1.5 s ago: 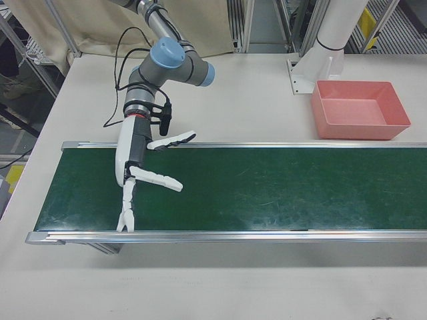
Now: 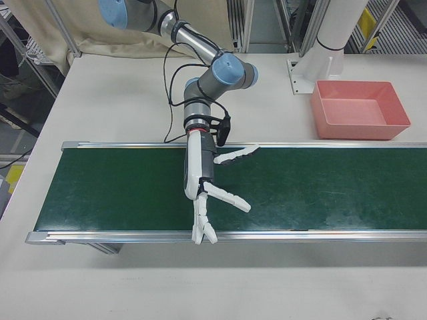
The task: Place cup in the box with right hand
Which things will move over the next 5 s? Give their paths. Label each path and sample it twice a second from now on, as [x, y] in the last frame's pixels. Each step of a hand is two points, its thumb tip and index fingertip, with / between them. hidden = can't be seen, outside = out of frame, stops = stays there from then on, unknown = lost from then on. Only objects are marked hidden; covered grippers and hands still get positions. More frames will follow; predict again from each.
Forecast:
five-fingered robot hand: [258, 146]/[249, 209] [261, 149]/[250, 212] [263, 153]/[251, 215] [262, 156]/[250, 216] [261, 159]/[249, 218] [260, 162]/[248, 219] [263, 163]/[252, 220] [269, 162]/[258, 220] [274, 161]/[265, 221] [276, 162]/[268, 221] [278, 164]/[270, 222]

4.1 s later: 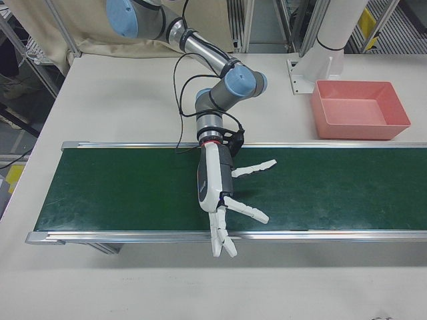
blue plastic cup: hidden hidden [419, 190] [408, 190] [392, 190] [374, 190] [350, 190] [327, 190] [304, 189] [284, 189] [264, 189]
five-fingered robot hand: [276, 161]/[267, 221] [277, 163]/[269, 221] [278, 164]/[270, 222] [278, 165]/[270, 222] [277, 165]/[269, 222] [277, 165]/[269, 221] [280, 164]/[273, 219] [283, 162]/[276, 216] [284, 161]/[278, 215] [280, 162]/[273, 215] [277, 162]/[267, 216]

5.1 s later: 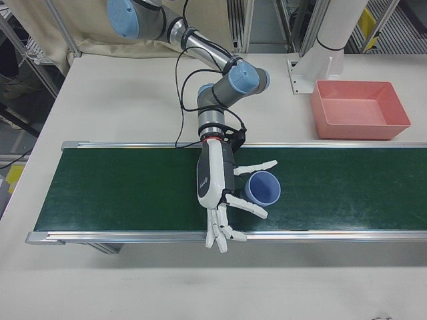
blue plastic cup: [262, 189] [287, 151] [313, 113] [338, 79] [358, 59] [368, 61] [372, 78] [375, 96] [379, 115] [382, 115] [382, 115]
five-fingered robot hand: [276, 162]/[266, 216] [300, 125]/[297, 174] [324, 88]/[328, 132] [345, 55]/[357, 95] [360, 38]/[377, 73] [369, 41]/[385, 72] [363, 43]/[379, 77] [358, 45]/[373, 82] [352, 47]/[367, 88] [311, 67]/[320, 120] [235, 86]/[228, 147]

